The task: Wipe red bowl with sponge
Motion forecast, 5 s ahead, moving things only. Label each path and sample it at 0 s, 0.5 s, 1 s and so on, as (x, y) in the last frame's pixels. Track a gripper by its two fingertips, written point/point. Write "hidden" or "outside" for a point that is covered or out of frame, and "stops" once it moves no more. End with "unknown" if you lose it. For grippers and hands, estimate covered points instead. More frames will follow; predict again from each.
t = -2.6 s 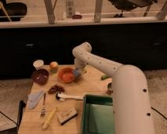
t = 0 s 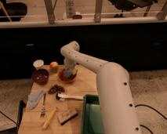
blue sponge: (68, 73) (69, 74) (69, 74) (67, 72) (62, 74) (63, 79) (66, 75) (66, 73) (63, 75) (59, 76) (65, 74)
red bowl: (67, 75) (67, 75) (67, 75) (67, 75) (67, 75) (64, 75) (63, 74) stops
robot's right gripper: (70, 73)/(69, 72) (71, 73)/(70, 72) (70, 73)/(70, 73) (69, 72)/(68, 71) (63, 73)/(62, 72) (63, 78)/(62, 78) (68, 76)/(67, 75) (67, 71)/(66, 71) (59, 73)/(58, 73) (59, 76)/(58, 76) (67, 73)/(66, 72)

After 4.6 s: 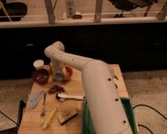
blue sponge: (59, 76) (65, 73) (63, 71) (61, 75) (65, 73) (62, 72) (59, 72) (61, 71) (63, 70) (63, 71) (61, 72)
robot's right gripper: (60, 76)/(59, 76) (67, 71)/(66, 71) (62, 70)/(61, 70) (61, 75)/(60, 75) (67, 73)/(66, 73) (63, 70)/(62, 70) (58, 74)/(57, 74) (65, 75)/(64, 75) (66, 70)/(66, 69) (61, 71)/(60, 71) (60, 74)/(59, 74)

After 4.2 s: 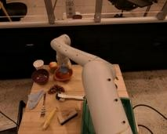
blue sponge: (64, 70) (62, 71) (61, 73) stops
robot's right gripper: (64, 69)/(63, 69) (60, 72)/(59, 72) stops

